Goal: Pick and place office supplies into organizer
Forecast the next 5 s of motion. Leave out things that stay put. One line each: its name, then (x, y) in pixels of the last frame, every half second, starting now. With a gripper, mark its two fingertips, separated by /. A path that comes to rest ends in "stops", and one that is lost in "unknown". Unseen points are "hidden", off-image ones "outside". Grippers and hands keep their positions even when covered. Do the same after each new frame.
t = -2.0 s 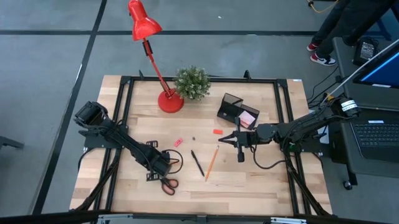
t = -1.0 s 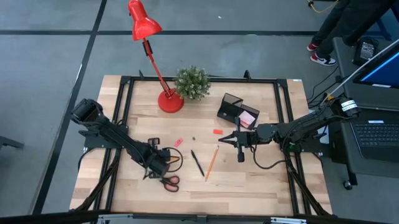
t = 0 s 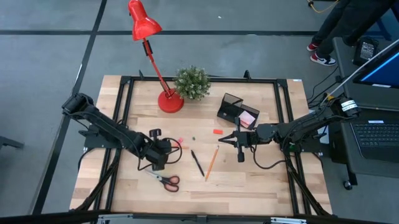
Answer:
orange pencil: (173, 147) (173, 147) (173, 147) (173, 147) (173, 147) (173, 147) (173, 147) (173, 147) (173, 146) (178, 143) (186, 138)
robot's left gripper: (166, 148)/(167, 151) (170, 146)/(170, 151) (169, 146)/(169, 151) (168, 146)/(169, 151) (169, 146)/(169, 151) (169, 147)/(169, 151) (169, 149)/(169, 150) (169, 150)/(169, 150) (170, 148)/(170, 149) (174, 142)/(174, 143) (187, 138)/(187, 139)

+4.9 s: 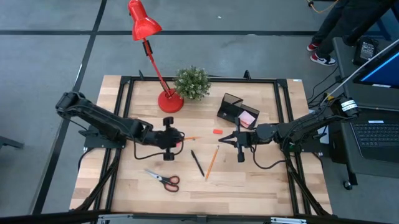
orange pencil: (185, 139) (190, 135) (196, 134) (200, 135) (202, 136) (203, 135) (205, 133) (214, 126) (223, 118) (232, 111) (237, 100)
robot's left gripper: (184, 138)/(184, 139) (194, 134)/(194, 135) (199, 132)/(199, 133) (205, 134)/(205, 135) (205, 135)/(205, 136) (205, 135)/(205, 136) (205, 133)/(205, 135) (202, 128)/(201, 133) (200, 129)/(200, 129) (199, 123)/(199, 123) (190, 117)/(190, 117)
robot's right gripper: (219, 141)/(219, 140) (219, 141)/(219, 141) (220, 141)/(219, 137) (217, 139)/(216, 132) (207, 138)/(207, 130) (207, 136)/(207, 133) (207, 136)/(207, 135) (207, 133)/(207, 133) (215, 116)/(215, 116) (223, 109)/(223, 109) (231, 96)/(231, 95)

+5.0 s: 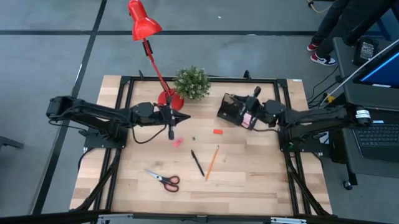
robot's left gripper: (190, 117)/(190, 117) (190, 117)/(190, 117) (190, 117)/(190, 117) (190, 117)/(190, 117) (190, 117)/(190, 118) (190, 118)/(190, 118) (190, 124)/(190, 124) (187, 143)/(187, 144) (185, 156)/(185, 156) stops
robot's right gripper: (231, 96)/(231, 95) (231, 91)/(231, 90) (228, 92)/(229, 91) (227, 93)/(227, 93) (227, 94)/(229, 92) (225, 90)/(227, 88) (218, 110)/(218, 105) (217, 132)/(217, 132) (221, 148)/(221, 148) (218, 155)/(218, 152) (218, 163)/(216, 157)

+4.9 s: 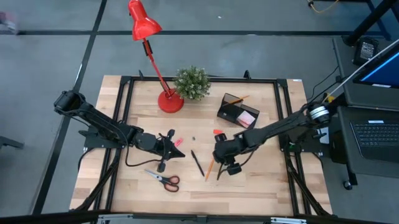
orange pencil: (212, 163) (212, 163) (212, 163) (212, 163) (211, 162) (211, 161) (211, 161) (211, 161) (211, 160) (212, 159) (211, 155)
robot's right gripper: (219, 162)/(217, 156) (215, 167)/(211, 163) stops

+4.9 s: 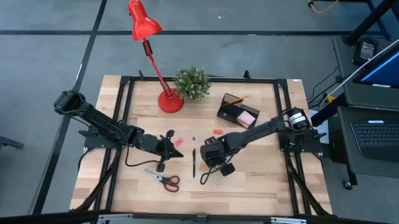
orange pencil: (213, 157) (205, 147) (200, 141) stops
robot's right gripper: (214, 161)/(213, 160) (211, 156)/(211, 156) (202, 148)/(201, 147) (201, 143)/(199, 138) (200, 145)/(197, 140) (201, 146)/(199, 140) (202, 145)/(200, 140) (202, 144)/(201, 141) (202, 143)/(201, 142) stops

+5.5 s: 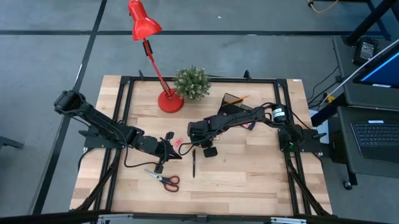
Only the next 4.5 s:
orange pencil: (204, 141) (205, 141) (205, 141) (205, 141) (205, 141) (205, 141) (205, 141) (205, 141) (205, 136) (207, 128)
robot's right gripper: (205, 147)/(204, 144) (205, 147)/(204, 143) (205, 145)/(204, 144) (205, 145)/(204, 144) (204, 145)/(204, 144) (204, 145)/(204, 144) (205, 144)/(205, 143) (204, 145)/(204, 144) (202, 140)/(202, 139) (205, 129)/(204, 128)

